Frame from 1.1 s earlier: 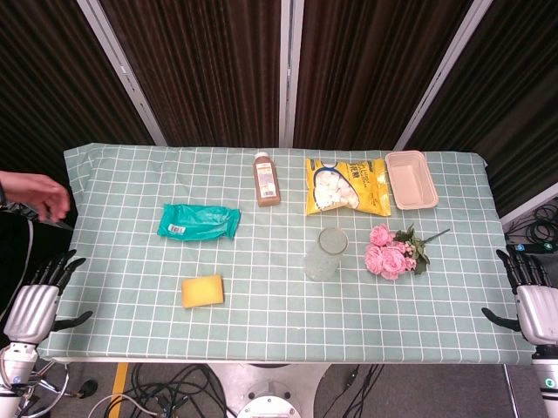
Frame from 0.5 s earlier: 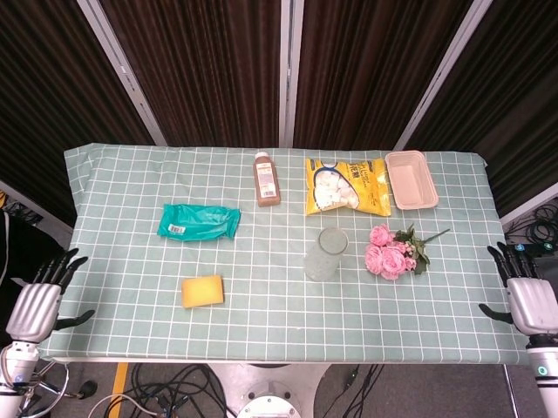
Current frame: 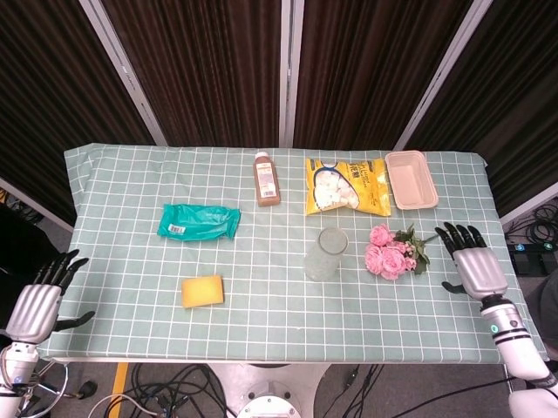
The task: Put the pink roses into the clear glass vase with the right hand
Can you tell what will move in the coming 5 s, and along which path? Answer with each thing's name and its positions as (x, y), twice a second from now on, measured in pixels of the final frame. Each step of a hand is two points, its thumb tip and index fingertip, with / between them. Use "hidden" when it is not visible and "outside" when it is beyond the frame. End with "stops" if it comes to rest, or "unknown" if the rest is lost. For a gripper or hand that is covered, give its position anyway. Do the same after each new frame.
pink rose bouquet: (398, 252) (398, 252) (397, 252) (395, 249) (401, 245) (406, 229) (406, 200) (417, 188) (393, 199) (381, 201) (365, 211)
left robot hand: (95, 313)/(88, 259) (88, 313)/(82, 259) (84, 313)/(77, 260) (80, 313)/(71, 259) stops
right robot hand: (442, 283)/(435, 228) (411, 276)/(398, 225) (394, 273)/(378, 226) (388, 267)/(374, 227) (393, 260)/(381, 226) (399, 249)/(393, 208) (404, 231)/(404, 170) (410, 222)/(408, 148) (385, 226)/(392, 163) (373, 226)/(378, 165) (360, 231)/(364, 177)

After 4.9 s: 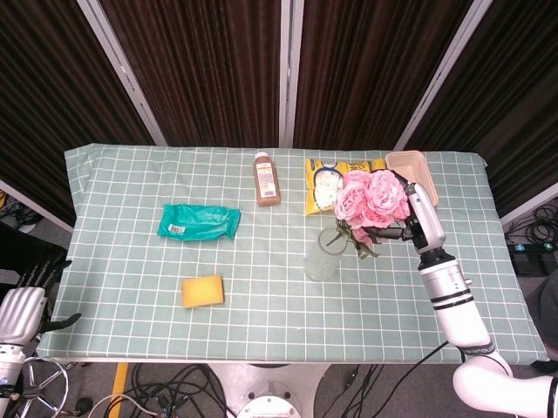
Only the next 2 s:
pink rose bouquet: (369, 208) (352, 222) (337, 226) (326, 224) (326, 224)
right robot hand: (363, 229)/(367, 174) (348, 240)/(351, 189) (341, 253)/(340, 190) (370, 259)/(375, 192) (408, 266)/(417, 198)

